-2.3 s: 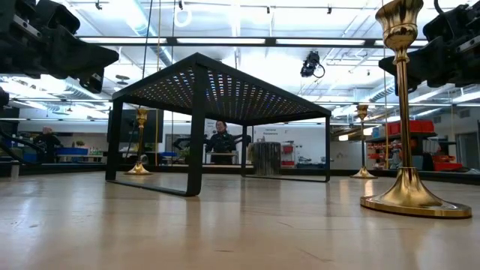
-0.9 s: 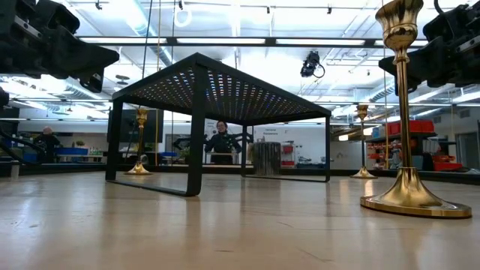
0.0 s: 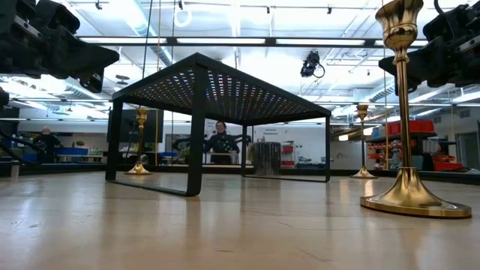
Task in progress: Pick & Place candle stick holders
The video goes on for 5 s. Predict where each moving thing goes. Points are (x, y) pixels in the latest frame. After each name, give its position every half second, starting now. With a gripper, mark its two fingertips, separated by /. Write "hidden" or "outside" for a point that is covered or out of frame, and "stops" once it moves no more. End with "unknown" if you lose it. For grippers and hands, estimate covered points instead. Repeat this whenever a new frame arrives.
robot's left gripper: (117, 56)/(116, 55) (117, 56)/(116, 55) (127, 58)/(121, 49) (130, 65)/(122, 46) (137, 71)/(134, 53) (141, 83)/(146, 71) (137, 100)/(148, 92) (123, 114)/(137, 111) (127, 122)/(140, 123) (132, 125)/(146, 127) (130, 129)/(147, 131)

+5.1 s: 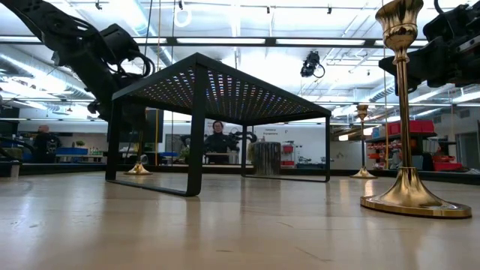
brass candlestick holder: (140, 142) (140, 142) (140, 142) (140, 142) (142, 141) (142, 141) (142, 141) (157, 110) (167, 73) (177, 57) (192, 50)
robot's left gripper: (133, 127)/(150, 128) (140, 120)/(156, 122) (143, 117)/(160, 117) (146, 117)/(158, 117) (151, 114)/(159, 114) (151, 114)/(159, 114) (151, 114)/(159, 113) (165, 83)/(172, 81) (171, 48)/(177, 44) (181, 33)/(186, 27) (199, 31)/(203, 23)

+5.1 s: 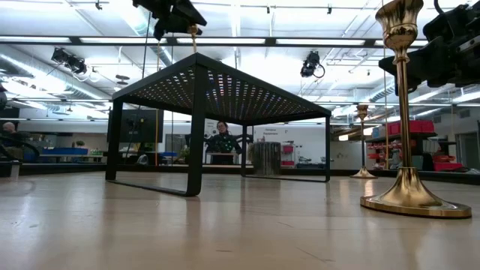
brass candlestick holder: (195, 49) (203, 41) (213, 44) (224, 47) (227, 65) stops
robot's left gripper: (203, 29)/(207, 21) (211, 19)/(214, 10) (226, 9)/outside (235, 29)/(238, 21) (238, 43)/(241, 36) stops

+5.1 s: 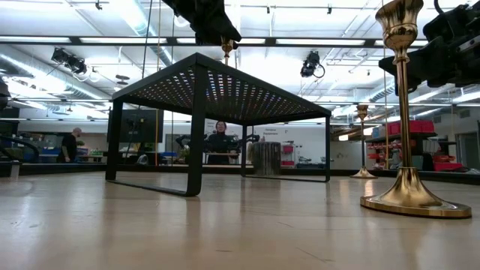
brass candlestick holder: (227, 68) (227, 68) (227, 68) (227, 68) (227, 68) (227, 68) (227, 68) (227, 66) (227, 65) (232, 61) (238, 61)
robot's left gripper: (236, 46)/(240, 38) (236, 47)/(240, 37) (233, 41)/(238, 28) (213, 49)/(215, 36) (212, 55)/(213, 47) (225, 62)/(227, 56) (234, 58)/(237, 52) (234, 58)/(236, 53) (235, 56)/(237, 53) (243, 47)/(246, 44) (246, 43)/(249, 39)

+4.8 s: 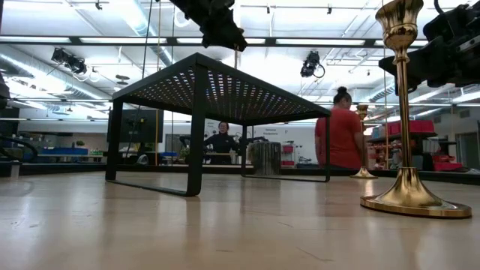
brass candlestick holder: (235, 59) (242, 65) (247, 70) (251, 74) (250, 75) stops
robot's left gripper: (244, 47)/(246, 43) (250, 52)/(253, 48) (253, 53)/(257, 49) (256, 62)/(259, 58) (255, 63)/(258, 59) (255, 63)/(259, 59) (255, 62)/(259, 58) (253, 65)/(261, 56) (240, 65)/(247, 55) (233, 71)/(238, 65) (236, 68)/(237, 66)

